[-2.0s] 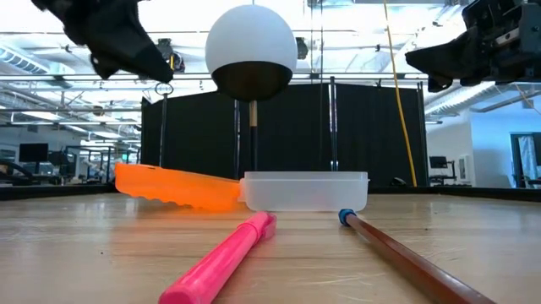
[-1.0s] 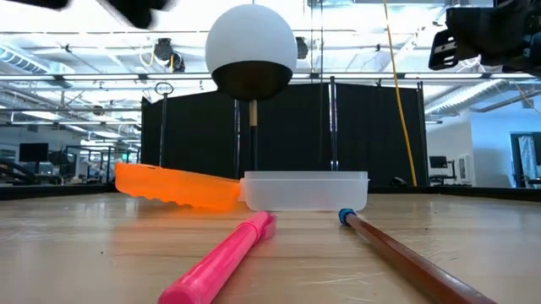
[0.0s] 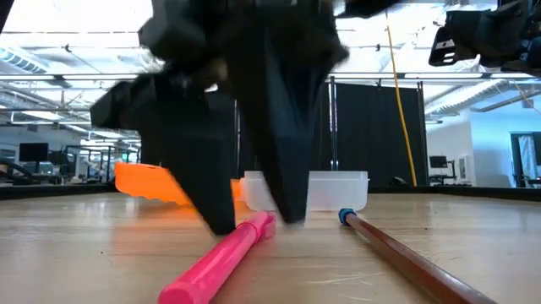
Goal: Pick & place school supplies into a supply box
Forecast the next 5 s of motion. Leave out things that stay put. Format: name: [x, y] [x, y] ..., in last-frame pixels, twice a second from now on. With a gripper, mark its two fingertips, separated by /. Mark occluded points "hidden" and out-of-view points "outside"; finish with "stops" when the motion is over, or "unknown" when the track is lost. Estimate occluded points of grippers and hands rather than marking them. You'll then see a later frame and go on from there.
pink highlighter: [220, 258] [211, 258] [192, 224] [272, 109] [330, 122] hidden hidden hidden hidden hidden hidden
robot's left gripper: [221, 228]/[285, 214] outside outside [311, 96]/[320, 90] [312, 133]/[317, 132] [277, 183]/[281, 182] [286, 170]/[301, 167] [230, 2]/outside outside outside [139, 33]/[138, 33]
robot's right gripper: [444, 14]/[444, 14] [443, 18]/[443, 18] [443, 18]/[443, 18] [443, 18]/[443, 18] [443, 24]/[443, 24] [443, 27]/[443, 27] [443, 27]/[443, 27] [425, 46]/[425, 46] [419, 54]/[419, 54] [418, 51]/[418, 51] [416, 41]/[416, 41]

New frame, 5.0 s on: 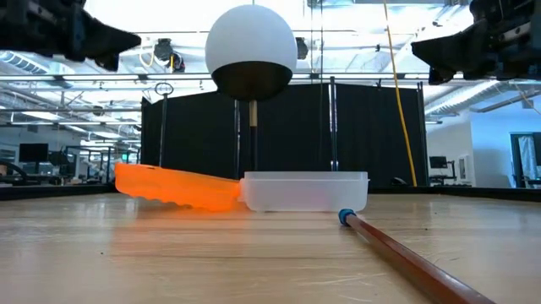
brown pencil with blue cap: [416, 263] [416, 263] [416, 263] [416, 263] [416, 263] [416, 263] [416, 263] [416, 263] [423, 263] [454, 236] [311, 26]
robot's left gripper: [139, 33]/[138, 33] [126, 70]/[126, 70] [125, 65]/[124, 65] [133, 69]/[130, 68] [136, 71]/[133, 70] [136, 70]/[134, 68] [136, 70]/[134, 68] [136, 70]/[134, 69] [136, 75]/[133, 74] stops
robot's right gripper: [416, 41]/[416, 41] [413, 61]/[413, 61] [402, 76]/[402, 76] [366, 1]/[366, 1] outside [318, 101]/[318, 101] [308, 125]/[323, 129] [326, 164]/[359, 169] [335, 175]/[362, 179] [338, 163]/[342, 164] [286, 45]/[288, 47]

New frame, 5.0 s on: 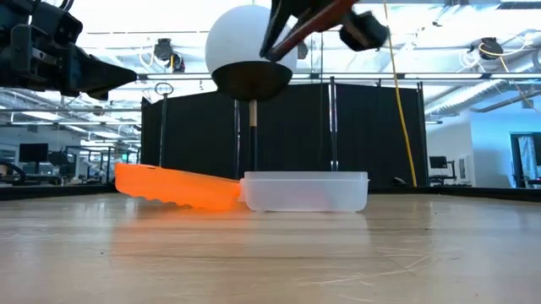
brown pencil with blue cap: [311, 26] [284, 109] [289, 154] hidden hidden hidden hidden hidden hidden hidden hidden
robot's left gripper: [136, 74]/[133, 73] [136, 75]/[133, 73] [136, 75]/[134, 74] [137, 76]/[135, 75] [137, 79]/[135, 78] [137, 80]/[135, 79] [137, 80]/[135, 79] [137, 79]/[134, 77] [136, 62]/[136, 62] [136, 59]/[136, 58] [129, 80]/[129, 80]
robot's right gripper: [286, 45]/[288, 47] [283, 94]/[285, 95] [282, 137]/[284, 137] [283, 157]/[285, 158] [280, 144]/[290, 146] [280, 77]/[286, 80] outside [387, 24]/[387, 24] [414, 37]/[414, 37] [409, 55]/[409, 55] [413, 80]/[413, 80]

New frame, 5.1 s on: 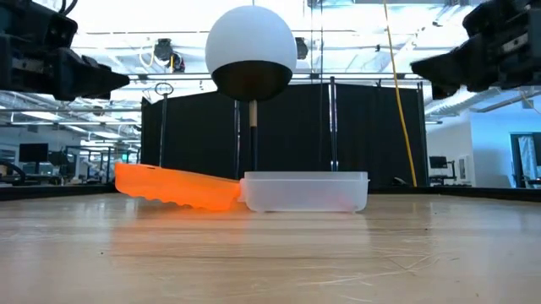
robot's left gripper: [127, 79]/[127, 79] [126, 70]/[126, 70] [134, 98]/[134, 98] [133, 97]/[133, 97] [129, 93]/[129, 93] [140, 105]/[140, 105] [141, 101]/[141, 101] stops
robot's right gripper: [416, 69]/[416, 69] [410, 61]/[410, 61] [412, 82]/[412, 82] [436, 39]/[436, 39] [433, 64]/[433, 64] [423, 72]/[423, 72] stops

